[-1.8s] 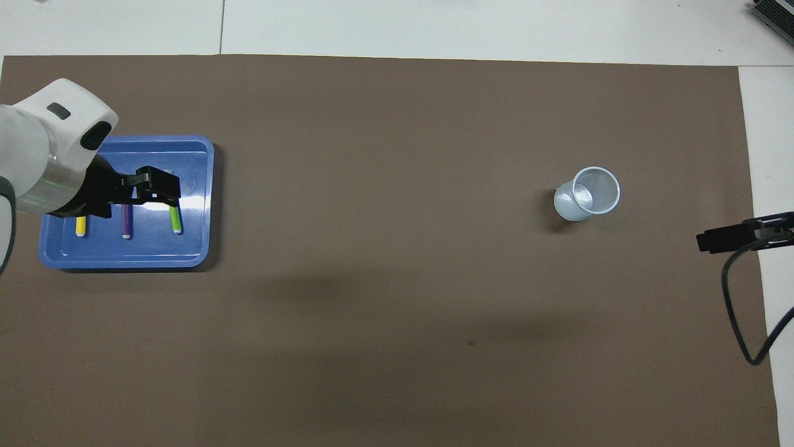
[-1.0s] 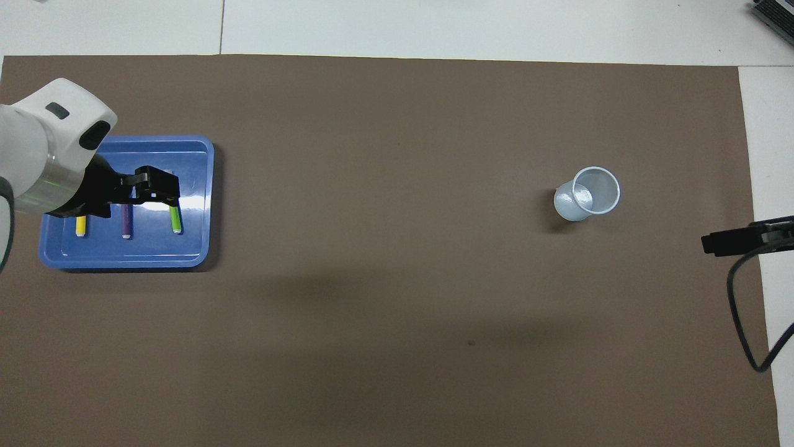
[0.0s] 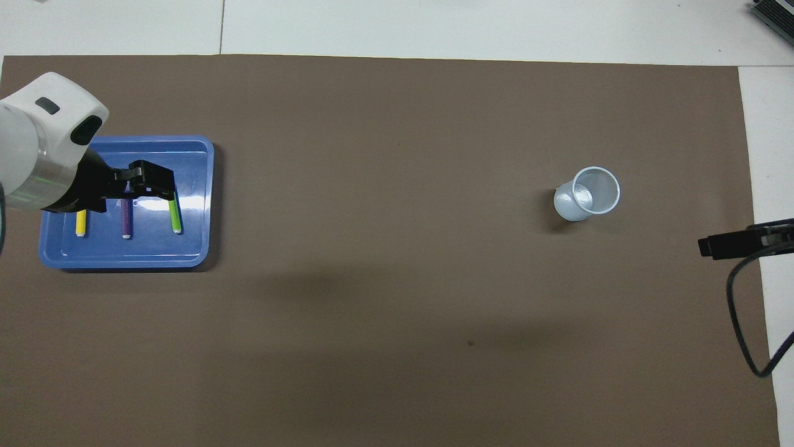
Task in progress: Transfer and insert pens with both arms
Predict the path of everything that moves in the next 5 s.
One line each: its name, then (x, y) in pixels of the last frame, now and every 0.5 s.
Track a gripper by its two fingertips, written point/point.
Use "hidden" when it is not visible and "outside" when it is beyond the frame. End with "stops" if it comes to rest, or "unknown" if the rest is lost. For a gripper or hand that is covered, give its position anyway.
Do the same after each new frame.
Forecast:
robot's left gripper: (167, 191)/(104, 203) (140, 177)/(78, 192) (144, 159)/(90, 172) (155, 165)/(106, 176) (174, 176)/(129, 186) (179, 183)/(137, 193) (184, 189)/(146, 198) (185, 190)/(152, 198) (184, 191)/(161, 197) (178, 193)/(171, 195) (174, 188)/(166, 189)
robot's right gripper: (769, 237)/(705, 247) (773, 238)/(708, 247) (769, 240)/(704, 250) (775, 242)/(709, 253) (762, 247)/(698, 258) (755, 247)/(691, 259) (782, 241)/(713, 256) outside/(727, 263) (765, 249)/(701, 265) (729, 248)/(671, 264) (682, 237)/(628, 250)

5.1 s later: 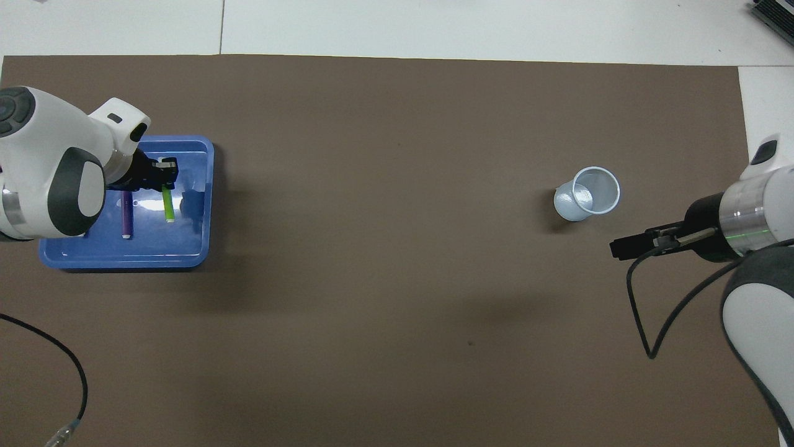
green pen: (166, 191) (166, 184) (225, 184) (271, 188) (311, 189) (380, 190) (411, 191) (440, 190) (455, 186) (465, 183) (466, 181)
robot's left gripper: (169, 183)/(161, 185) (178, 172)/(170, 175) (224, 171)/(218, 177) (274, 177)/(269, 184) (330, 178)/(327, 186) (370, 182)/(369, 191) (399, 182)/(399, 192) (435, 183)/(435, 193) (451, 181)/(451, 191) (450, 175)/(451, 185) (451, 172)/(452, 182)
robot's right gripper: (670, 237)/(617, 249) (662, 239)/(609, 250) (661, 239)/(609, 250) (661, 240)/(608, 249) (616, 248)/(569, 246) (540, 231)/(496, 225) (522, 214)/(482, 210) (508, 186)/(473, 180) (509, 173)/(479, 169) (501, 178)/(480, 176) (499, 177)/(482, 175)

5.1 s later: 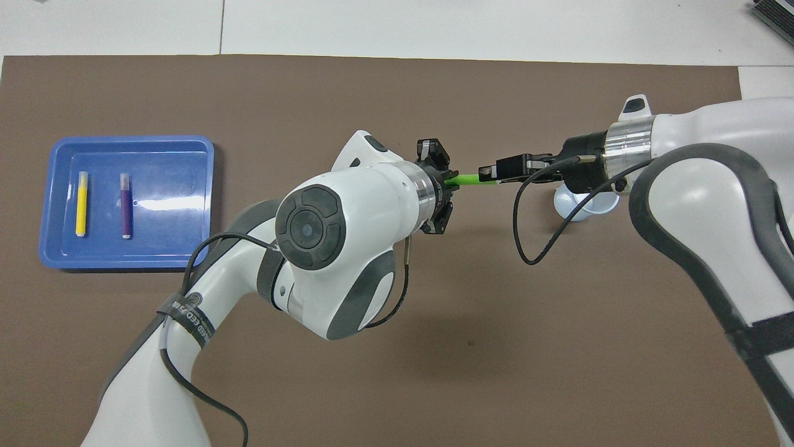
green pen: (466, 180) (466, 180) (468, 176) (473, 175) (505, 174) (570, 177) (612, 176) (606, 182) (603, 196) (595, 195) (584, 192)
robot's left gripper: (451, 172)/(452, 182) (452, 172)/(453, 181) (453, 169)/(454, 179) (457, 168)/(458, 178) (450, 148)/(454, 194) (377, 130)/(384, 184) (309, 108)/(311, 163) (226, 113)/(211, 164) (189, 128)/(156, 168) (134, 142)/(87, 165) (131, 166)/(80, 173)
robot's right gripper: (498, 176)/(482, 175) (490, 175)/(481, 175) (489, 173)/(481, 172) (493, 172)/(486, 171) (524, 168)/(517, 168) (586, 174)/(577, 175) (636, 167)/(627, 170) (623, 177)/(614, 179) (631, 180)/(605, 185) (664, 175)/(624, 183) (716, 184)/(668, 194)

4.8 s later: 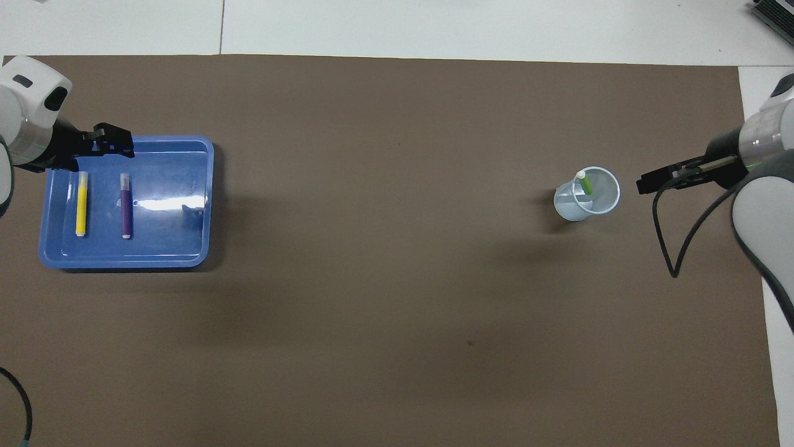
purple pen: (125, 206) (125, 206) (125, 206) (127, 206) (129, 206) (132, 205) (139, 193) (163, 184) (208, 179) (237, 172) (300, 164)
robot's left gripper: (124, 154)/(71, 164) (134, 184)/(86, 190) (137, 190)/(94, 195) (143, 196)/(108, 201) (140, 198)/(122, 200) (135, 198)/(127, 199) (138, 187)/(129, 189) (163, 171)/(156, 175) (207, 167)/(201, 174) (247, 159)/(244, 167) (296, 153)/(295, 162)
robot's right gripper: (693, 180)/(648, 189) (723, 188)/(674, 199) (717, 192)/(668, 202) (715, 193)/(666, 203) (715, 194)/(665, 203) (713, 194)/(664, 204) (714, 194)/(665, 204) (714, 200)/(664, 209) (677, 202)/(635, 205) (616, 179)/(584, 168) (532, 173)/(503, 157)

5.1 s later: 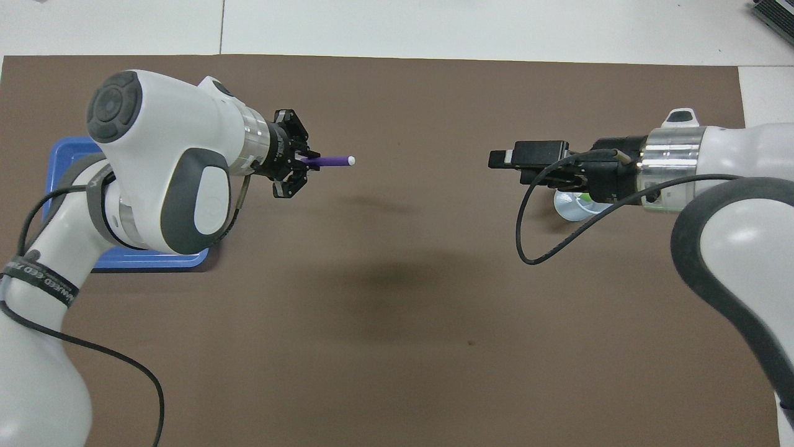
purple pen: (320, 161) (380, 170) (443, 185) (455, 189) (455, 185) (454, 180) (454, 177) (461, 174) (501, 173) (582, 175) (607, 178)
robot's left gripper: (320, 155)/(320, 165) (390, 165)/(391, 175) (435, 177)/(436, 188) (441, 181)/(441, 191) (442, 174)/(442, 185) (442, 170)/(442, 181) (443, 167)/(443, 178) (432, 140)/(435, 185) (373, 110)/(379, 168) (287, 110)/(277, 165) (226, 133)/(196, 178)
robot's right gripper: (518, 177)/(490, 163) (495, 185)/(466, 176) (489, 182)/(460, 176) (483, 179)/(461, 175) (477, 178)/(462, 175) (470, 176)/(462, 175) (469, 173)/(463, 172) (477, 167)/(470, 167) (516, 165)/(508, 166) (599, 169)/(589, 171) (635, 166)/(624, 170)

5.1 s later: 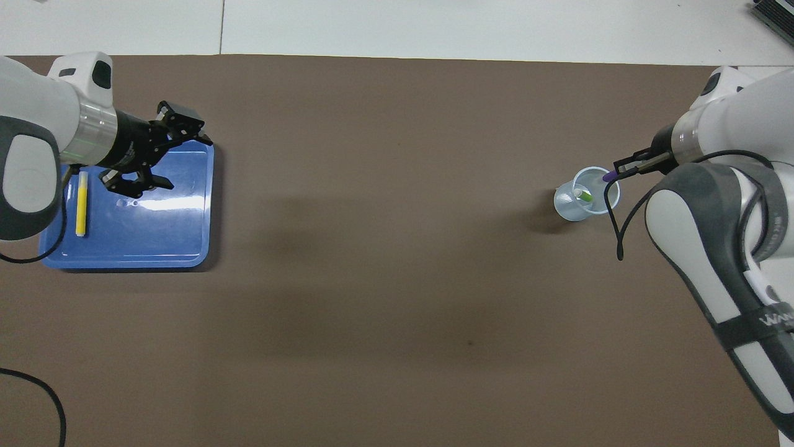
yellow pen: (82, 204) (82, 204) (82, 204) (82, 204) (82, 204) (82, 204) (85, 204) (93, 203) (108, 192) (136, 180) (194, 169)
robot's left gripper: (206, 139)/(172, 180) (141, 171)/(92, 190) (94, 191)/(40, 194) (98, 193)/(50, 189) (108, 192)/(62, 187) (100, 199)/(59, 195) (98, 199)/(80, 197) (95, 200)/(87, 199) (110, 182)/(101, 183) (141, 170)/(134, 174) (191, 155)/(185, 162)
robot's right gripper: (631, 165)/(621, 168) (621, 173)/(612, 176) (624, 179)/(606, 184) (679, 170)/(628, 184) (703, 168)/(648, 183) (701, 171)/(647, 188) (676, 175)/(627, 186) (645, 185)/(602, 191) (618, 176)/(575, 182) (612, 180)/(572, 183) (595, 183)/(558, 181)

